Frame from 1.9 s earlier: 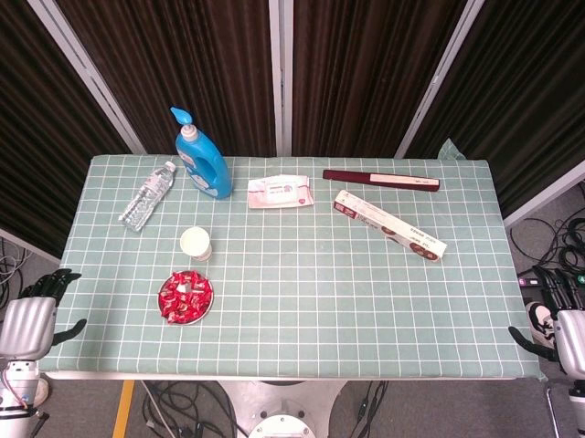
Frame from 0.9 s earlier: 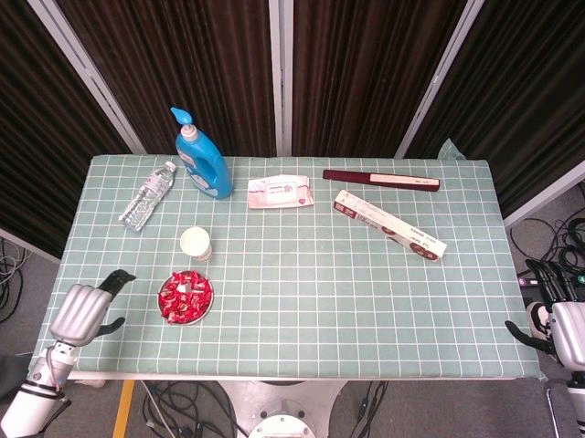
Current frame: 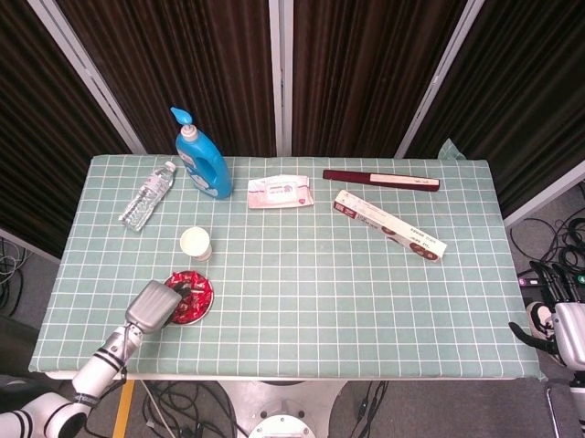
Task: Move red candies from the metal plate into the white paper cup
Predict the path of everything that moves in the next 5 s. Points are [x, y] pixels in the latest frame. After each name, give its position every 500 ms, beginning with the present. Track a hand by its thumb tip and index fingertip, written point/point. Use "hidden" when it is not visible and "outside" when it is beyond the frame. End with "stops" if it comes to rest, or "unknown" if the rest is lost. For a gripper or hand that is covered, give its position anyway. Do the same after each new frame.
red wrapped candy: [185, 297] [185, 297] [188, 297] [196, 275] [194, 247] stops
red wrapped candy: hidden [171, 316] [169, 322] [156, 325] [154, 326] stops
red wrapped candy: [198, 287] [198, 287] [200, 287] [215, 289] stops
left robot hand: [175, 316]/[190, 292] [178, 310]/[189, 291] [183, 307]/[191, 292] [188, 277]/[196, 264] [187, 248]/[195, 235] [183, 260]/[195, 237] [166, 304]/[179, 283] [154, 335]/[170, 313] [152, 339]/[167, 318] [151, 335]/[163, 319] [150, 329]/[159, 316]

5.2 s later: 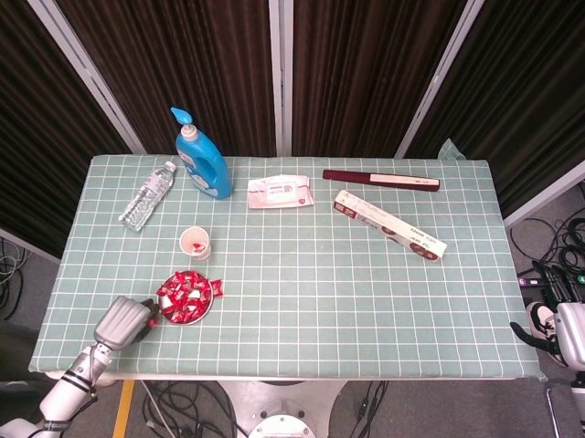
red wrapped candy: [151, 320] [165, 273] [190, 247] [197, 247] [201, 248] stops
left robot hand: [150, 327]/[156, 313] [163, 279]/[169, 266] [187, 253]/[193, 240] [193, 254]/[201, 236] [205, 275]/[219, 250] [218, 298]/[230, 275] [218, 300]/[228, 278] [220, 308]/[229, 287] [217, 308]/[226, 289] [217, 307]/[224, 291] [223, 302]/[230, 291]

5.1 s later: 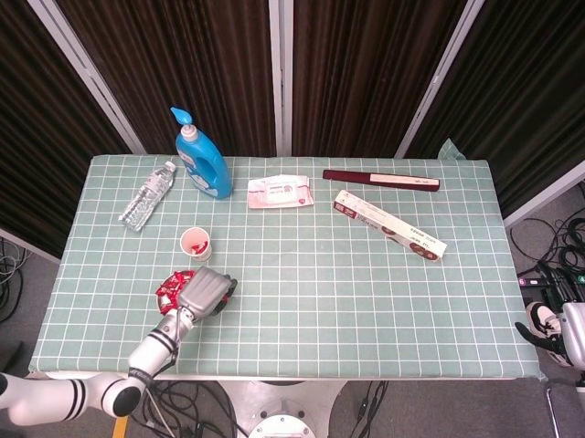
red wrapped candy: [224, 297] [225, 244] [208, 241] [202, 244] stops
red wrapped candy: [165, 290] hidden [165, 290] [165, 290] [165, 290] [165, 290] hidden hidden [189, 266] [194, 251] [200, 242]
left robot hand: [225, 301]/[231, 291] [226, 249]/[230, 238] [208, 246]/[214, 230] [188, 255]/[197, 233] [170, 279]/[179, 257] [162, 299]/[171, 279] [166, 300]/[175, 283] [169, 303]/[177, 287] [178, 282]/[185, 268] [189, 252]/[195, 239] [191, 248]/[200, 227]

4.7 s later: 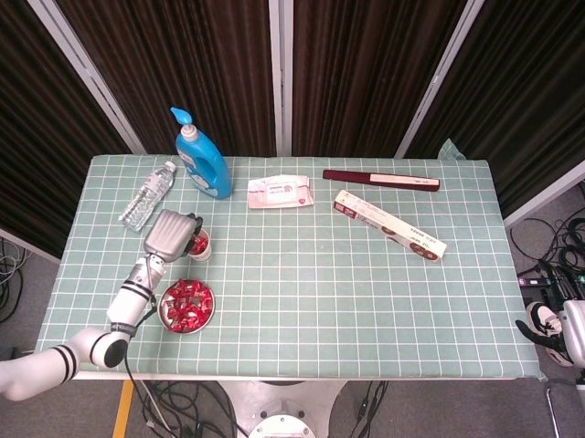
red wrapped candy: [184, 302] [184, 302] [184, 302] [184, 302] [184, 302] [184, 302] [184, 304] [189, 276] [199, 242] [197, 245] [195, 248]
left robot hand: [193, 242]/[198, 229] [190, 252]/[201, 226] [182, 308]/[193, 288] [179, 314]/[192, 293] [179, 314]/[193, 295] [181, 312]/[191, 295] [182, 310]/[190, 295] [187, 281]/[193, 267] [200, 247]/[205, 234] [193, 246]/[202, 227] [168, 286]/[179, 265]

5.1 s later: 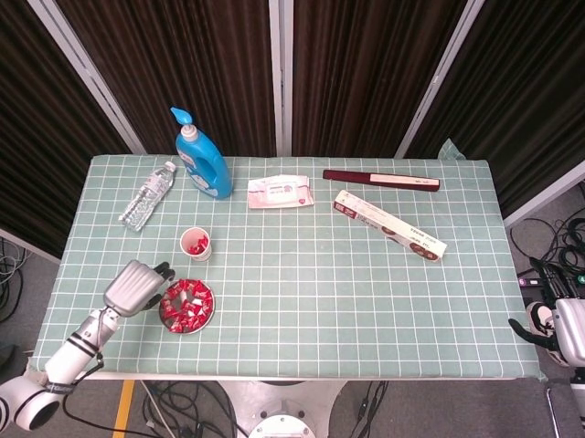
red wrapped candy: [170, 311] [170, 311] [170, 311] [172, 311] [174, 311] [177, 292] [186, 256] [196, 241] stops
left robot hand: [161, 297]/[173, 276] [155, 315]/[170, 292] [161, 316]/[176, 293] [171, 321]/[184, 297] [172, 319]/[184, 298] [175, 298]/[183, 281] [184, 262]/[191, 248] [191, 248]/[200, 231] [186, 265]/[196, 246] [186, 291]/[193, 271] [191, 302]/[198, 282]

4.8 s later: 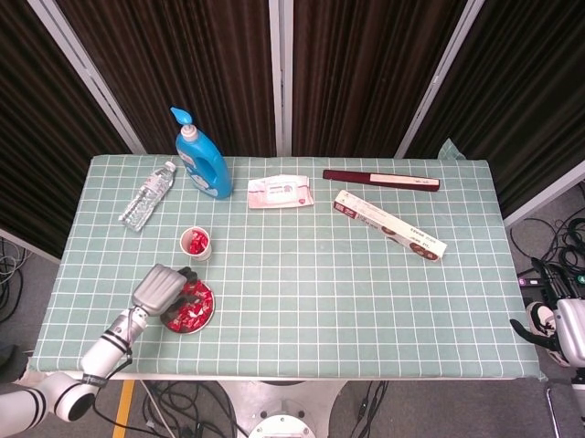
red wrapped candy: [201, 293] [200, 296] [197, 300] [192, 302] [187, 302] [193, 262] [199, 240] stops
left robot hand: [191, 299]/[196, 278] [191, 306]/[201, 286] [191, 310]/[202, 291] [190, 309]/[198, 293] [188, 308]/[195, 294] [195, 270]/[201, 256] [197, 245]/[204, 230] [183, 270]/[194, 251] [171, 303]/[186, 276] [174, 313]/[186, 288] [179, 312]/[195, 292]

